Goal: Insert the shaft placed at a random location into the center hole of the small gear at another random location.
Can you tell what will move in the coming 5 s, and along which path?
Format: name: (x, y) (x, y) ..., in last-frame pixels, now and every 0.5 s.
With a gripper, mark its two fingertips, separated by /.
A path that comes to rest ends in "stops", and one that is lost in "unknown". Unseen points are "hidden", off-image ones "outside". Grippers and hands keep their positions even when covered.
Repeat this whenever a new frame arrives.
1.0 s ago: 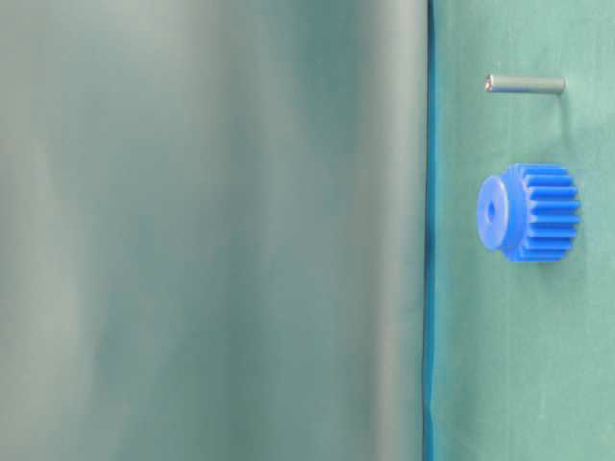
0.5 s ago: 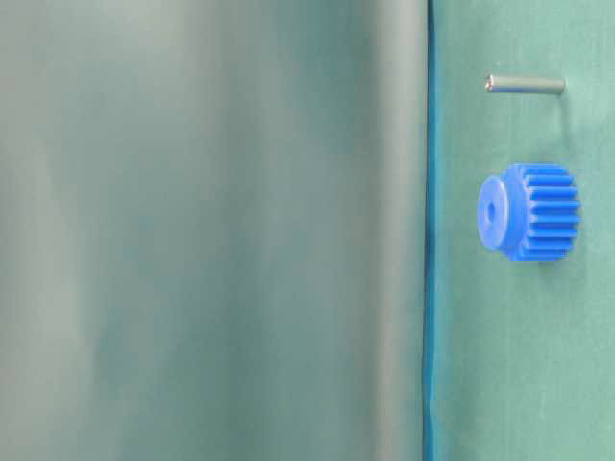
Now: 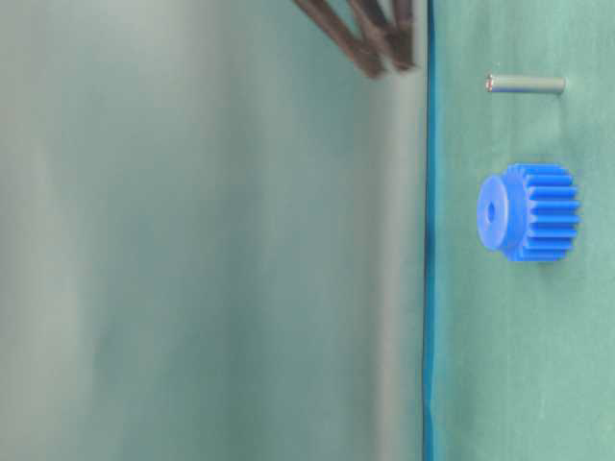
silver metal shaft: (526, 85) (525, 84) (503, 92) (452, 111) (403, 131) (423, 166) (444, 202) (443, 220) (412, 217) (425, 215) (481, 214)
black robot gripper: (406, 67)/(376, 74) (493, 97)/(469, 98) (479, 108)/(468, 108) (427, 127)/(418, 127) (377, 147)/(369, 147) (399, 184)/(392, 184) (421, 222)/(414, 222) (419, 241)/(413, 241) (387, 235)/(380, 234) (398, 233)/(391, 232) (455, 235)/(448, 235)

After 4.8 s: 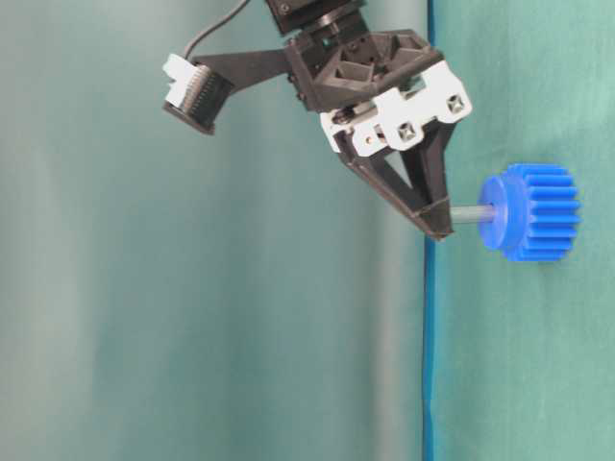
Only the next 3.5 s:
silver metal shaft: (469, 214) (498, 214) (506, 214) (514, 214) (522, 213) stops
black robot gripper: (443, 236)/(436, 235) (473, 234)/(466, 233) (454, 237)/(441, 231) (435, 239)/(417, 230) (417, 241)/(392, 228) outside outside outside

